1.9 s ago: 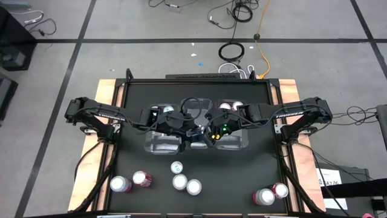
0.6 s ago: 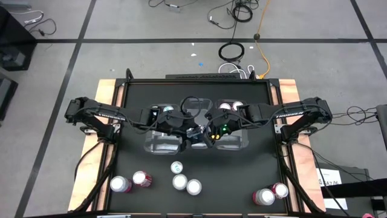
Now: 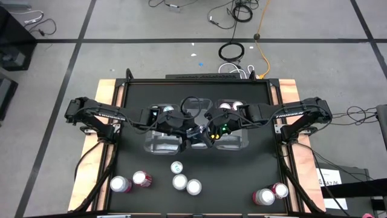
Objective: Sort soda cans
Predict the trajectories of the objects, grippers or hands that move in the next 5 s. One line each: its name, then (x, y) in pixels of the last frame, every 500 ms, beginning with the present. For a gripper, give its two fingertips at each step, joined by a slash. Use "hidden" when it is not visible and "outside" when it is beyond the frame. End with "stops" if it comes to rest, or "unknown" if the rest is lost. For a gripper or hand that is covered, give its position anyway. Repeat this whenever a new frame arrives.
slim silver-blue can: (197, 133) (197, 133) (197, 133) (197, 133) (197, 133) (197, 132) (196, 131) (183, 122) (171, 120) (164, 121) (165, 127)
robot's left gripper: (200, 128)/(201, 141) (200, 129)/(201, 140) (200, 129)/(201, 140) (200, 129)/(201, 140) (200, 129)/(202, 140) (200, 129)/(201, 140) (198, 126)/(200, 137) (185, 116)/(188, 127) (168, 110)/(175, 118) (162, 115)/(171, 121) (164, 119)/(173, 125)
robot's right gripper: (197, 136)/(202, 130) (197, 137)/(202, 130) (197, 137)/(202, 130) (197, 136)/(202, 130) (197, 136)/(202, 129) (197, 136)/(202, 129) (205, 135)/(210, 128) (215, 144)/(220, 135) (224, 149)/(230, 139) (231, 149)/(238, 139) (232, 149)/(238, 139)

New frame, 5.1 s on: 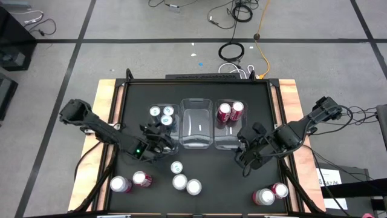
slim silver-blue can: (166, 128) (168, 130) (169, 130) (170, 130) (171, 131) (170, 133) (170, 136) (169, 139) (170, 136) (169, 134) (169, 133)
robot's left gripper: (164, 120)/(173, 125) (166, 121)/(175, 126) (167, 122)/(176, 128) (168, 122)/(177, 128) (169, 124)/(178, 130) (168, 124)/(177, 130) (163, 125)/(170, 133) (172, 130)/(176, 140) (173, 126)/(176, 137) (173, 125)/(176, 135) (172, 123)/(176, 133)
robot's right gripper: (232, 149)/(238, 139) (232, 149)/(238, 139) (231, 150)/(238, 140) (231, 150)/(238, 140) (230, 150)/(238, 140) (230, 150)/(238, 140) (230, 150)/(237, 140) (227, 148)/(235, 140) (224, 148)/(232, 142) (223, 145)/(232, 139) (223, 145)/(232, 139)

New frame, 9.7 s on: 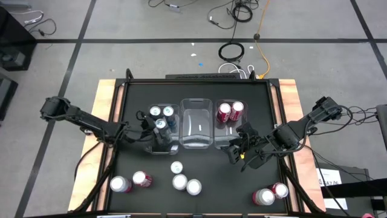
robot's left gripper: (165, 116)/(171, 127) (162, 112)/(167, 123) (159, 116)/(163, 129) (157, 136)/(159, 148) (154, 149)/(156, 160) (153, 149)/(155, 161) (154, 150)/(156, 162) (156, 152)/(157, 163) (157, 149)/(159, 160) stops
robot's right gripper: (221, 148)/(229, 142) (221, 148)/(229, 142) (221, 148)/(229, 141) (223, 151)/(231, 145) (236, 160)/(246, 156) (258, 177)/(269, 172) (275, 187)/(282, 177) (283, 195)/(284, 181) (281, 197)/(281, 184) (280, 197)/(281, 184) (284, 199)/(284, 186)

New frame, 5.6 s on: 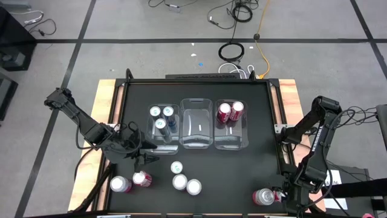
red soda can: (280, 194) (279, 195) (279, 195) (278, 195) (276, 195) (275, 189) (274, 176) (263, 159) (235, 136) (232, 127) (236, 126)
robot's left gripper: (158, 148)/(159, 159) (158, 148)/(159, 159) (158, 148)/(159, 159) (157, 148)/(159, 159) (157, 148)/(159, 159) (158, 146)/(159, 159) (157, 141)/(159, 153) (157, 134)/(160, 146) (148, 123)/(150, 136) (143, 120)/(144, 133) (142, 120)/(143, 132)
robot's right gripper: (284, 201)/(284, 187) (284, 203)/(284, 185) (279, 202)/(280, 185) (281, 204)/(281, 187) (280, 202)/(280, 188) (281, 199)/(282, 185) (284, 185)/(287, 172) (265, 164)/(271, 152) (235, 138)/(244, 130) (231, 129)/(240, 121) (233, 127)/(242, 120)

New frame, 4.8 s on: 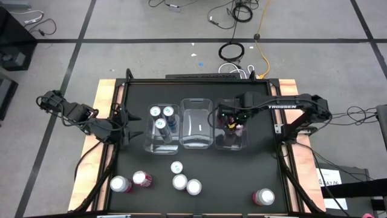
robot's right gripper: (232, 127)/(241, 121) (234, 125)/(243, 118) (233, 125)/(243, 117) (227, 120)/(237, 111) (235, 142)/(247, 132) (250, 169)/(262, 160) (260, 192)/(273, 184) (259, 201)/(273, 193) (263, 200)/(277, 193) (260, 201)/(274, 193) (260, 200)/(274, 192)

